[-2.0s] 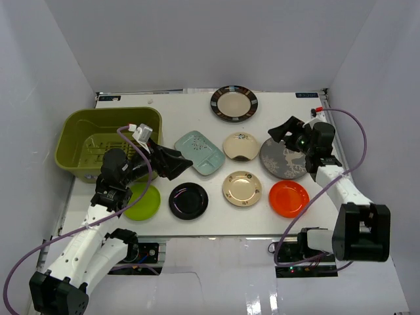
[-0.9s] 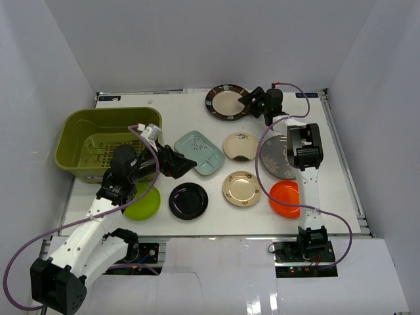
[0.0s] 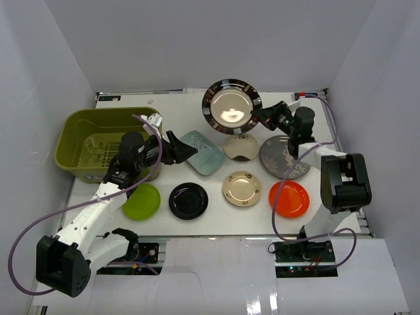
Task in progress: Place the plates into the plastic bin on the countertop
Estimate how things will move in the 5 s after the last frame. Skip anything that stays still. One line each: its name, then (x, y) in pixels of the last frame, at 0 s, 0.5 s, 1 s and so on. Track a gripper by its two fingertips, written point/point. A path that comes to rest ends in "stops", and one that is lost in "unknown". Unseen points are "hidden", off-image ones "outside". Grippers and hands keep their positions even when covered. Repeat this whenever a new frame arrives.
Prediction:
plate with dark striped rim: (232, 106) (217, 144) (201, 144) (143, 126) (125, 146) (128, 146) (131, 147) (127, 151) stops
pale teal rectangular plate: (199, 153) (199, 153) (199, 153) (199, 153) (199, 153) (199, 153) (199, 153) (200, 148) (206, 135) (208, 141) (203, 142)
robot's left gripper: (187, 150)/(197, 150) (196, 144)/(197, 144) (187, 145)/(187, 145) (103, 132)/(103, 132) (108, 153)/(112, 145) (106, 155)/(115, 137) (110, 153)/(119, 135) (89, 150)/(101, 132) (133, 130)/(149, 120) (187, 148)/(200, 144) (193, 140)/(194, 140)
robot's right gripper: (251, 112)/(251, 112) (240, 144)/(240, 144) (236, 150)/(238, 153) (239, 163)/(245, 162) (236, 162)/(245, 162) (214, 137)/(224, 133) (208, 146)/(210, 145) (208, 138)/(208, 138) (216, 128)/(216, 128) (217, 132)/(217, 132) (216, 140)/(222, 139)

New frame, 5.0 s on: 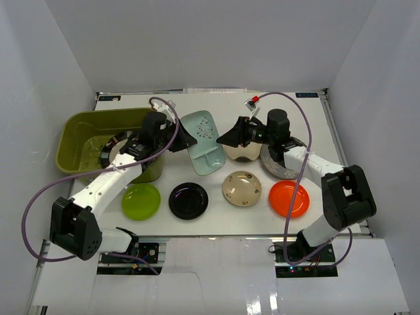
pale teal rectangular plate: (203, 142) (149, 143) (123, 143) (123, 146) stops
gray reindeer plate: (286, 157) (286, 157) (286, 157) (286, 157) (286, 157) (284, 152) (279, 140) (252, 147) (245, 148) (160, 106) (138, 125)
robot's left gripper: (192, 140)/(194, 140) (107, 130)/(109, 128) (112, 150)/(116, 142) (94, 153)/(107, 137) (133, 122)/(150, 113) (196, 166)/(211, 168) (212, 163)/(225, 164) (223, 156)/(233, 155) (225, 150)/(225, 150) (139, 116)/(139, 116) (117, 144)/(117, 144)
robot's right gripper: (216, 140)/(222, 139) (223, 154)/(231, 151) (229, 155)/(240, 151) (242, 148)/(256, 149) (301, 156)/(311, 169) (299, 162)/(301, 167) (308, 157)/(308, 157) (272, 151)/(272, 151) (264, 148)/(267, 152) (259, 149)/(262, 152) (248, 157)/(254, 159)

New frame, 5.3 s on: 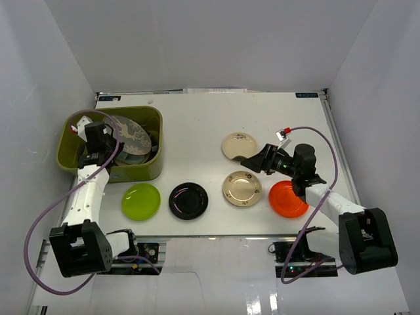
gray reindeer plate: (127, 135) (131, 144) stops
black plate: (188, 201) (188, 201) (188, 201) (188, 201) (188, 201) (193, 183) (185, 164) (156, 150) (129, 138) (128, 145) (128, 146)
cream plate with dark patch: (240, 147) (240, 147) (240, 147) (238, 147) (237, 147) (244, 143) (241, 139) (220, 137) (195, 134) (150, 127) (130, 143)
robot's left gripper: (117, 146)/(118, 144) (105, 152)/(118, 135) (135, 135)/(148, 126) (166, 195)/(182, 189) (165, 212)/(179, 206) (175, 199)/(175, 199) (170, 138)/(171, 138) (119, 131)/(120, 130) (111, 141)/(123, 128) (134, 121)/(148, 112) (152, 125)/(166, 124)
robot's right gripper: (241, 162)/(249, 163) (222, 172)/(232, 171) (226, 169)/(232, 168) (252, 150)/(263, 153) (253, 150)/(254, 151) (259, 150)/(259, 150) (270, 143)/(270, 143) (250, 150)/(250, 150) (212, 128)/(212, 128) (162, 114)/(162, 114) (141, 127)/(151, 124)

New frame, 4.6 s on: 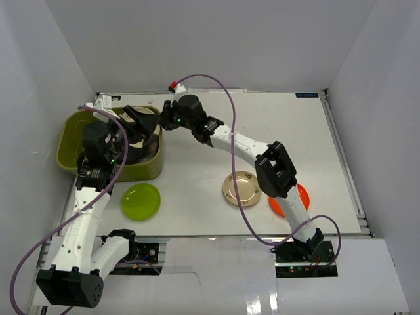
cream plate with dark patch: (140, 127) (127, 147) stops
lime green plate: (141, 201) (141, 201) (141, 201) (133, 206) (187, 175) (242, 144) (259, 138) (237, 134) (197, 123) (159, 122) (136, 132)
beige floral plate: (242, 188) (242, 188) (242, 188) (242, 188) (242, 188) (242, 188) (244, 189) (218, 176) (167, 151) (132, 138) (127, 143)
robot's left gripper: (143, 122)/(157, 115) (155, 130)/(170, 132) (168, 143)/(180, 151) (168, 148)/(179, 154) (173, 149)/(182, 149) (209, 174)/(217, 174) (223, 186)/(229, 186) (223, 176)/(223, 176) (135, 122)/(135, 122) (117, 145)/(119, 143) (96, 138)/(110, 121)
robot's right gripper: (156, 120)/(156, 120) (146, 130)/(157, 126) (166, 187)/(174, 183) (150, 204)/(151, 203) (199, 184)/(199, 184) (267, 150)/(267, 150) (276, 147)/(276, 147) (275, 146)/(275, 146) (245, 119)/(245, 119) (173, 118)/(173, 118) (154, 129)/(154, 129)

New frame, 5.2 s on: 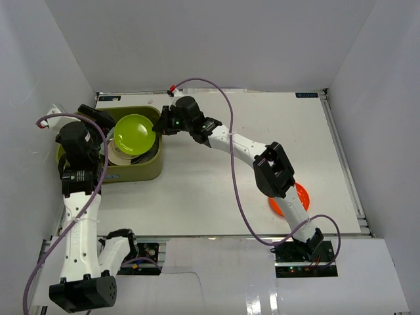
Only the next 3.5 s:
lime green plate: (135, 135) (127, 147) stops
orange plate: (289, 199) (289, 199) (289, 199) (293, 202) (200, 119) (134, 131) (132, 139) (133, 139)
robot's left gripper: (90, 129)/(105, 112) (154, 136)/(168, 129) (248, 189)/(262, 192) (276, 194)/(276, 194) (187, 126)/(187, 126) (117, 136)/(117, 136) (107, 143)/(121, 127) (152, 152)/(169, 153)
robot's right gripper: (153, 129)/(153, 129) (176, 130)/(181, 129) (279, 109)/(279, 109) (279, 127)/(279, 127) (272, 127)/(275, 127) (233, 145)/(235, 145) (231, 149)/(239, 146) (250, 148)/(269, 142)

